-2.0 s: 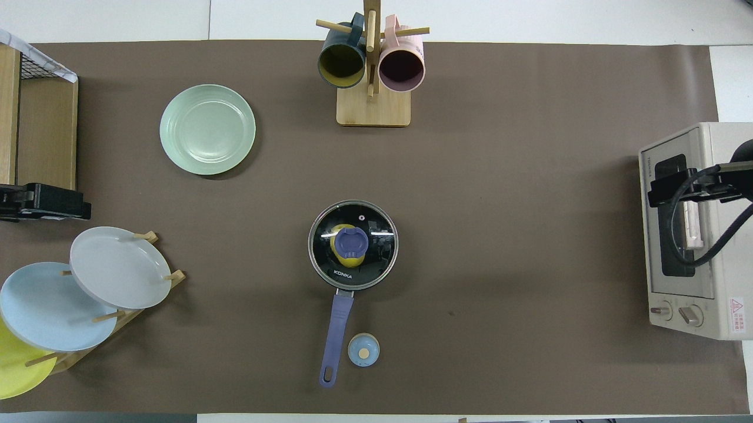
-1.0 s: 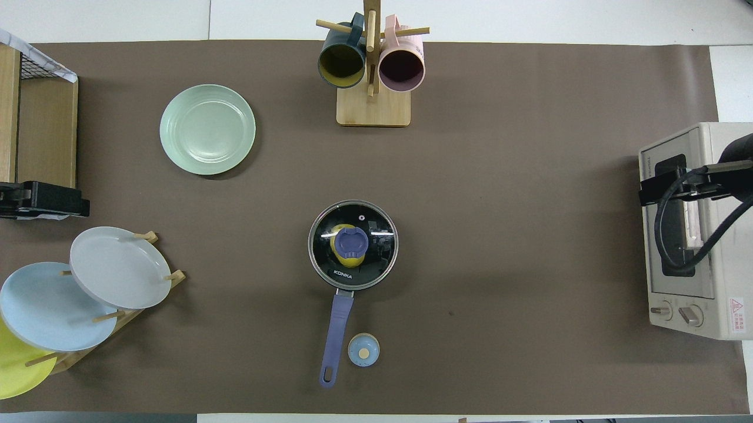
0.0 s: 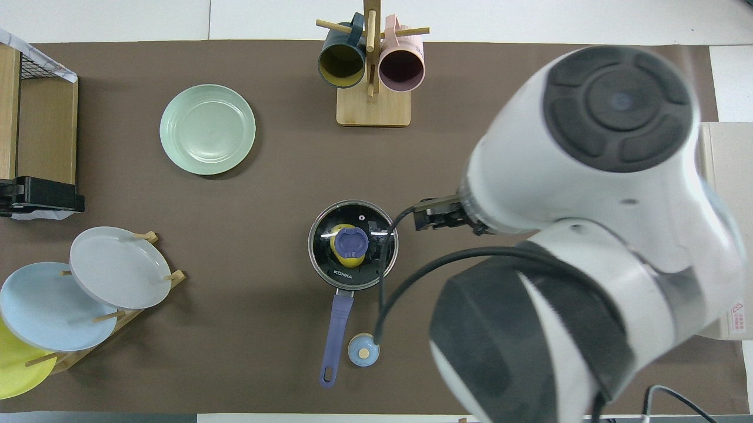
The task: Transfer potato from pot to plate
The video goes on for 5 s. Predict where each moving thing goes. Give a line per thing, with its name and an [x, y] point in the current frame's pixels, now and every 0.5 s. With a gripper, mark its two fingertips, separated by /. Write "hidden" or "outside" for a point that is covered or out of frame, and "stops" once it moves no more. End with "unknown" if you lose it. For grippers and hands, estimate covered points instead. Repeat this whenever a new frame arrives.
glass pot lid with blue knob: [353, 244] [353, 244] [353, 244] [353, 244] [353, 244] [354, 243] hidden [481, 169] [534, 171] [540, 187] [539, 192]
robot's left gripper: [75, 201]/[6, 207] [75, 201]/[7, 206] [75, 196]/[7, 201] [80, 199]/[12, 204] [81, 202]/[13, 207] [77, 196]/[9, 202] [96, 200]/[30, 205] [253, 207]/[195, 223] [342, 212]/[297, 231] [361, 221]/[319, 239] [365, 236]/[325, 252]
robot's right gripper: [500, 210]/[435, 221] [389, 223]/[331, 227] [375, 236]/[325, 244] [379, 239]/[332, 247] [375, 239]/[336, 244] [371, 239]/[339, 243] [420, 200]/[385, 206] [511, 160]/[477, 167] [560, 163]/[530, 170] [560, 179]/[532, 186] [558, 184]/[530, 191]

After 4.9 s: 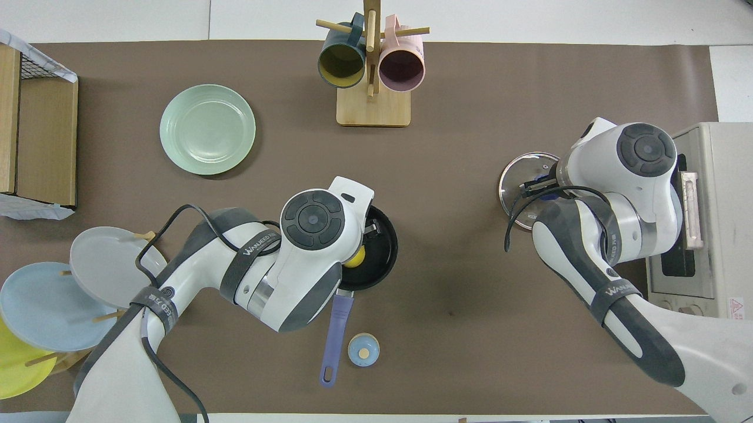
yellow potato: [347, 246] [347, 246] [347, 246] [347, 245] [343, 230] [240, 165] [196, 126] [202, 126] stops
robot's left gripper: [365, 234]/[324, 251] [366, 235]/[328, 254] [366, 235]/[330, 252] [360, 237]/[336, 248] [355, 218]/[328, 231] [255, 152]/[223, 163] [196, 113]/[166, 117] [212, 123]/[185, 123] [216, 128]/[185, 127] [171, 102]/[121, 104] [84, 148]/[15, 153]
robot's right gripper: [558, 183]/[530, 190] [561, 183]/[528, 192] [568, 176]/[526, 187] [581, 170]/[536, 181] [593, 165]/[544, 178] [615, 179]/[558, 196] [591, 181]/[535, 196] [576, 177]/[522, 189] [584, 171]/[538, 185] [578, 176]/[535, 190] [571, 180]/[530, 190]

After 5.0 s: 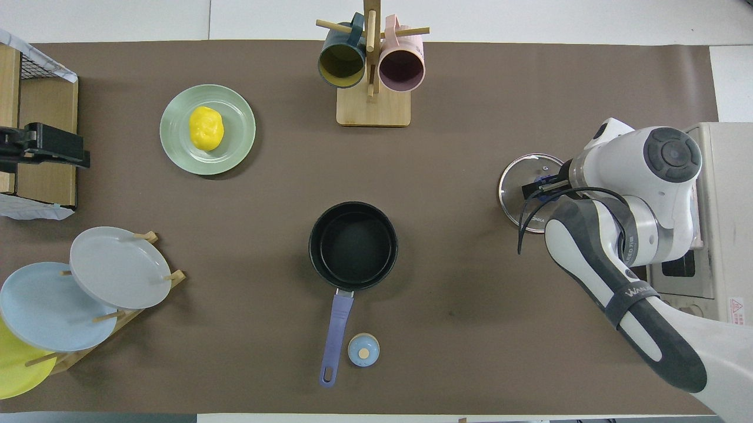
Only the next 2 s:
robot's left gripper: [81, 156]/[11, 162] [82, 198]/[11, 203] [88, 191]/[19, 196] [96, 190]/[29, 195] [97, 189]/[29, 194]
robot's right gripper: [570, 180]/[530, 190] [605, 175]/[559, 185] [674, 181]/[615, 193] [710, 199]/[648, 206] [726, 199]/[661, 204]

